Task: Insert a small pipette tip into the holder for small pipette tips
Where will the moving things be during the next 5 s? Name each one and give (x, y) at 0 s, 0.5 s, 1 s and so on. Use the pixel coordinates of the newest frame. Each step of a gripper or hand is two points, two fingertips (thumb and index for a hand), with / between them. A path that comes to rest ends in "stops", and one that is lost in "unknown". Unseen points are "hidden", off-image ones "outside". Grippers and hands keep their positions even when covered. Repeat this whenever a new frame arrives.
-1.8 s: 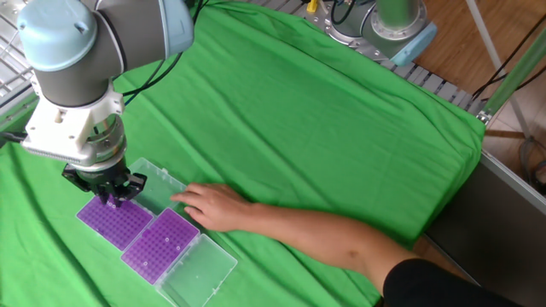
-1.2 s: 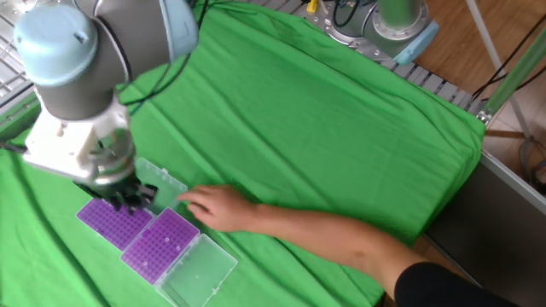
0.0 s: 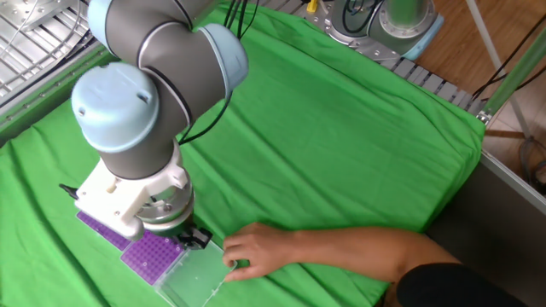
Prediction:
small clear pipette tip: (178, 248) (178, 248) (178, 248) (178, 248) (178, 248) (177, 250) (175, 248) (168, 242) (153, 235) (125, 226) (105, 222)
human hand: (225, 280)/(225, 263) (225, 280)/(226, 264) (225, 280)/(227, 264) (225, 280)/(227, 264) (225, 280)/(227, 264) (225, 281)/(225, 266) (224, 280)/(224, 268) (218, 262)/(215, 250) (201, 217)/(194, 206) (184, 208)/(171, 198) (185, 212)/(169, 205)
gripper: (190, 245)/(179, 239) (190, 248)/(179, 243) (188, 250)/(178, 245) (186, 251)/(177, 246) (184, 251)/(177, 247) (180, 250)/(179, 249) (179, 248)/(178, 247) (177, 242)/(176, 242) (162, 232)/(162, 232) (131, 222)/(130, 222) (111, 217)/(110, 217)

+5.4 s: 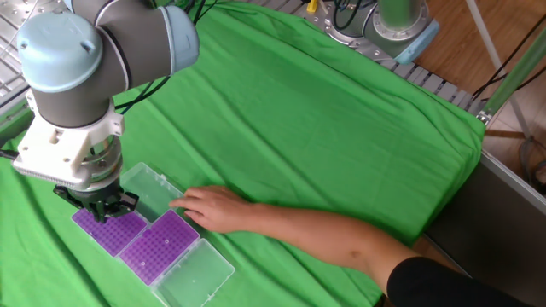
human hand: (185, 212)/(170, 205) (184, 214)/(167, 207) (184, 215)/(167, 207) (185, 214)/(170, 206) (185, 213)/(171, 206) (185, 213)/(171, 206) (189, 206)/(181, 198) (213, 258)/(210, 246) (224, 285)/(225, 269) stops
gripper: (105, 218)/(105, 217) (110, 214)/(109, 214) (113, 212)/(112, 212) (113, 212)/(113, 212) (114, 213)/(113, 213) (120, 213)/(108, 210) (125, 214)/(113, 211) (152, 230)/(140, 226) (171, 239)/(160, 234) (177, 243)/(167, 237) (176, 243)/(167, 238)

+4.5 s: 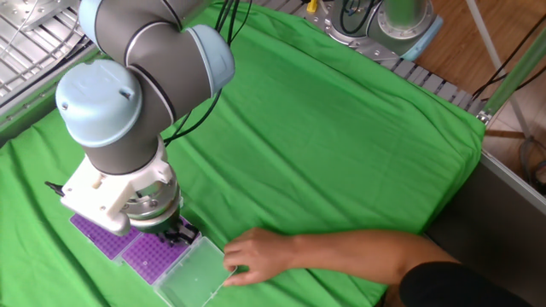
purple tip box with clear lid: (178, 261) (178, 261) (178, 261) (178, 261) (180, 258) (185, 254) (191, 250) (195, 246) stops
small clear pipette tip: (168, 240) (168, 240) (168, 240) (168, 240) (166, 236) (145, 233) (124, 231) (105, 228) (103, 226) (106, 222) (109, 220)
small clear pipette tip: (145, 263) (145, 263) (145, 263) (145, 263) (147, 259) (152, 253) (158, 248) (162, 243) stops
human hand: (224, 284)/(227, 267) (224, 284)/(227, 267) (224, 284)/(228, 268) (224, 284)/(228, 268) (224, 283)/(228, 267) (215, 252)/(216, 239) (206, 221)/(203, 211) (198, 197)/(193, 190) stops
gripper: (177, 243)/(167, 238) (176, 243)/(167, 238) (175, 243)/(168, 239) (171, 239)/(171, 238) (171, 233)/(170, 233) (163, 226)/(162, 226) (133, 221)/(132, 221) (110, 222)/(110, 222) (105, 221)/(105, 221) (109, 217)/(109, 217) (113, 214)/(112, 214)

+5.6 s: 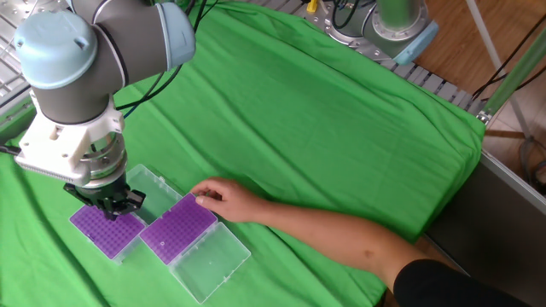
gripper: (115, 215)/(115, 215) (120, 217)/(109, 214) (122, 216)/(109, 213) (144, 230)/(133, 226) (167, 241)/(157, 236) (173, 246)/(162, 241) (171, 245)/(160, 241) (169, 246)/(159, 242) (166, 247)/(159, 244) (164, 242)/(164, 242) (162, 233)/(162, 233)

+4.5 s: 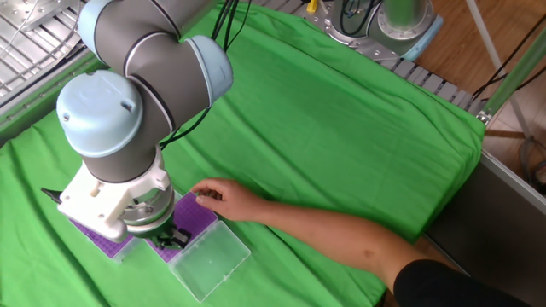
small clear pipette tip: (162, 243) (159, 238) (142, 231) (114, 225) (108, 221) (108, 220) (109, 220) (110, 219) stops
gripper: (164, 243)/(164, 243) (163, 235)/(163, 234) (149, 226)/(148, 226) (123, 222)/(123, 221) (112, 217)/(112, 216) (111, 215)/(110, 215) (113, 215)/(113, 215) (115, 215)/(115, 215) stops

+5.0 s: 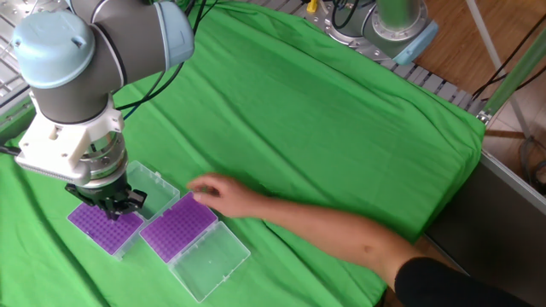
human hand: (194, 196)/(188, 186) (189, 195)/(179, 188) (184, 193)/(170, 189) (181, 193)/(166, 191) (181, 193)/(166, 191) (181, 192)/(166, 191) (180, 189)/(167, 187) (179, 185)/(169, 183) (183, 175)/(174, 175) (256, 245)/(249, 234) (309, 305)/(302, 300)
gripper: (118, 216)/(117, 216) (117, 214)/(116, 214) (118, 211)/(117, 211) (118, 211)/(117, 211) (118, 213)/(118, 213) (120, 215)/(111, 213) (117, 214)/(106, 212) (115, 212)/(105, 210) (120, 200)/(119, 200) (139, 177)/(139, 176) (148, 159)/(148, 159)

